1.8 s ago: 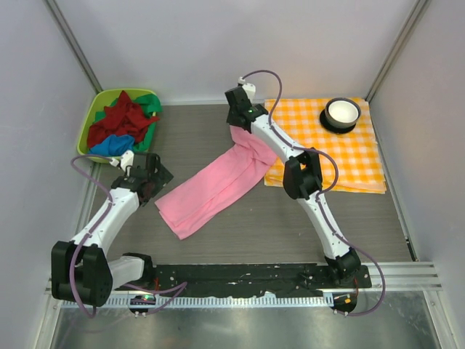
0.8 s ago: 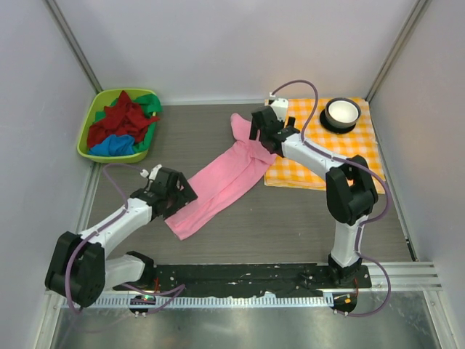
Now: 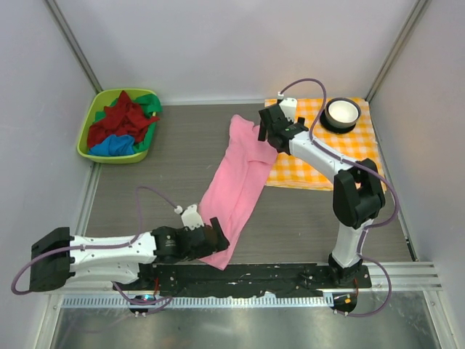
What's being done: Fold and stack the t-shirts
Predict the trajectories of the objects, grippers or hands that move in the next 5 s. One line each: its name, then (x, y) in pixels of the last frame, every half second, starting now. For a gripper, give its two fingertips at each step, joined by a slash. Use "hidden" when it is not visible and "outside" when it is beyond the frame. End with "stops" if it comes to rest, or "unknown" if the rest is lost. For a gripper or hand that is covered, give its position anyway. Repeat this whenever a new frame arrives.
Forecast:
pink t-shirt: (237, 190) (233, 194) (231, 196) (229, 196) (226, 191) (223, 181) stops
robot's left gripper: (207, 249)/(229, 240) (269, 241)/(297, 242) (213, 184)/(239, 178) (189, 190)/(213, 182) (184, 190)/(205, 179) (188, 192)/(209, 181) (179, 202)/(200, 191) (178, 234)/(197, 222) (186, 236)/(204, 223) (192, 235)/(204, 227) (195, 237)/(197, 236)
robot's right gripper: (269, 135)/(293, 139) (245, 137)/(267, 138) (227, 125)/(248, 126) (222, 137)/(242, 138) (214, 129)/(232, 130) (202, 126)/(218, 127) (221, 112)/(244, 110) (247, 212)/(268, 209) (247, 237)/(267, 237) (247, 238)/(266, 240) (251, 239)/(269, 241)

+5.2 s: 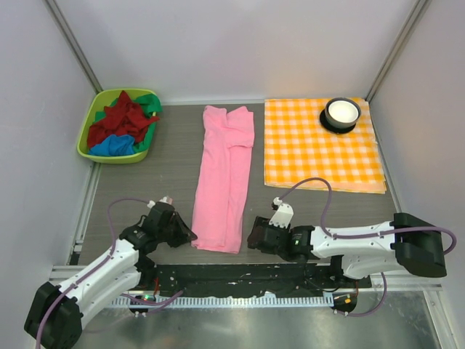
robot's left gripper: (195, 237)/(196, 237) (203, 243)/(204, 243) (210, 242)/(210, 242) (208, 243)/(209, 242) (209, 244)/(210, 243) (208, 226)/(211, 225) (204, 210)/(208, 208) (213, 239)/(224, 233) (225, 246)/(235, 240) (232, 248)/(237, 245) (232, 243)/(233, 242)
robot's right gripper: (250, 239)/(267, 243) (240, 241)/(256, 246) (243, 245)/(253, 249) (246, 248)/(246, 248) (236, 249)/(236, 249) (254, 225)/(255, 225) (257, 213)/(257, 213) (252, 215)/(252, 215) (251, 218)/(251, 218) (253, 220)/(253, 220) (252, 222)/(252, 222)

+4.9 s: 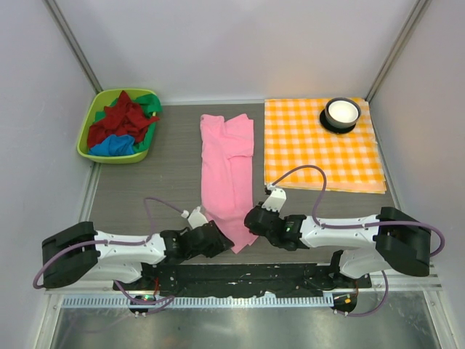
pink t-shirt: (227, 178) (227, 177) (227, 175) (227, 168) (227, 165) (227, 162) (227, 160) stops
robot's left gripper: (229, 244)/(233, 242) (236, 241)/(236, 241) (218, 225)/(218, 225) (204, 205)/(204, 205) (207, 187)/(207, 187) (206, 168)/(206, 168) (208, 167)/(208, 167) (196, 152)/(206, 135) (208, 163)/(221, 150) (217, 186)/(229, 176) (218, 190)/(230, 181)
robot's right gripper: (252, 221)/(252, 221) (253, 222)/(253, 222) (247, 216)/(248, 216) (249, 197)/(250, 197) (248, 181)/(249, 181) (249, 169)/(249, 170) (250, 163)/(250, 163) (241, 139)/(259, 149) (235, 145)/(258, 152) (240, 151)/(263, 156) (235, 148)/(259, 151)

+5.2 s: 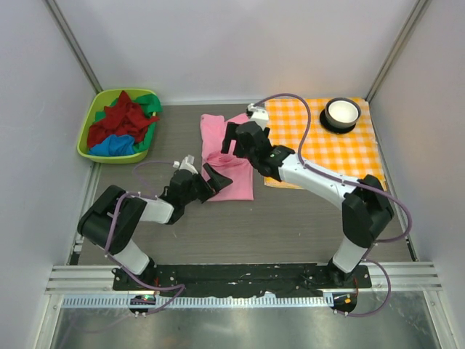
pink t-shirt: (227, 158) (226, 159) (225, 160) (225, 160) (225, 160) (225, 160) (225, 160) (225, 160) (226, 161) (225, 163) (222, 166)
robot's left gripper: (218, 190)/(230, 180) (212, 192)/(226, 182) (212, 192)/(226, 181) (212, 192)/(226, 182) (211, 193)/(225, 183) (203, 174)/(221, 165) (189, 215)/(208, 205) (190, 199)/(206, 188) (205, 193)/(206, 193) (205, 196)/(205, 196) (204, 199)/(204, 199)
robot's right gripper: (226, 142)/(249, 145) (206, 153)/(227, 158) (204, 164)/(224, 171) (203, 155)/(222, 163) (215, 123)/(234, 130) (257, 126)/(280, 133) (255, 181)/(277, 187) (241, 190)/(262, 194) (241, 193)/(261, 197) (236, 197)/(253, 201) (242, 201)/(242, 201)

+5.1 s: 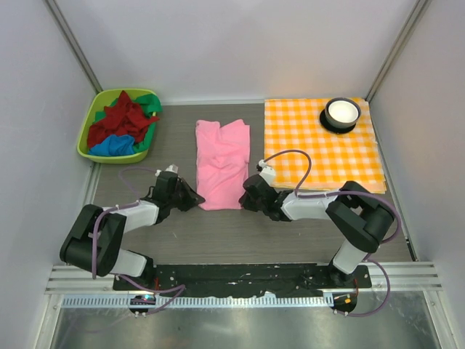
pink t-shirt: (222, 167) (228, 189) (228, 191) (230, 179) (232, 170) stops
robot's left gripper: (204, 200)/(204, 200) (204, 220)/(204, 220) (199, 220)/(199, 220) (204, 196)/(204, 196) (208, 166)/(208, 166) (209, 151)/(209, 151) (199, 142)/(214, 127) (228, 165)/(243, 155) (232, 174)/(246, 167) (230, 177)/(243, 171) (229, 179)/(242, 173)
robot's right gripper: (242, 201)/(242, 201) (247, 226)/(247, 226) (245, 228)/(245, 228) (252, 193)/(253, 193) (255, 162)/(255, 162) (253, 146)/(253, 146) (261, 134)/(281, 143) (259, 135)/(281, 143) (258, 139)/(281, 146) (226, 142)/(245, 152) (218, 145)/(235, 156)

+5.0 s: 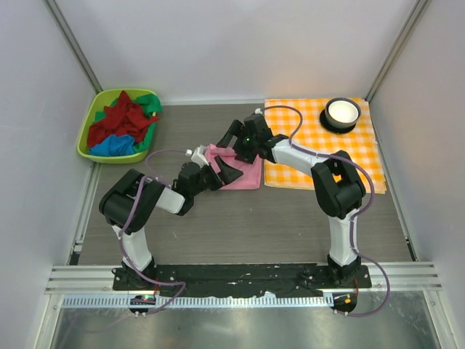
pink t-shirt: (232, 168) (232, 166) (231, 166) (231, 166) (232, 164) (241, 155) (230, 152) (229, 152) (229, 152) (225, 149) (216, 143)
robot's left gripper: (230, 179)/(242, 172) (227, 181)/(240, 175) (227, 151)/(244, 145) (206, 167)/(226, 159) (210, 183)/(231, 176) (216, 166)/(236, 158) (199, 155)/(213, 140) (183, 159)/(197, 142) (218, 130)/(238, 122) (211, 149)/(232, 146) (203, 146)/(221, 135)
robot's right gripper: (219, 146)/(236, 157) (223, 124)/(240, 133) (248, 112)/(270, 119) (260, 145)/(286, 149) (266, 174)/(293, 176) (267, 177)/(294, 179) (267, 175)/(293, 178) (264, 176)/(290, 178) (264, 180)/(289, 181) (263, 181)/(289, 183) (262, 185)/(287, 186)

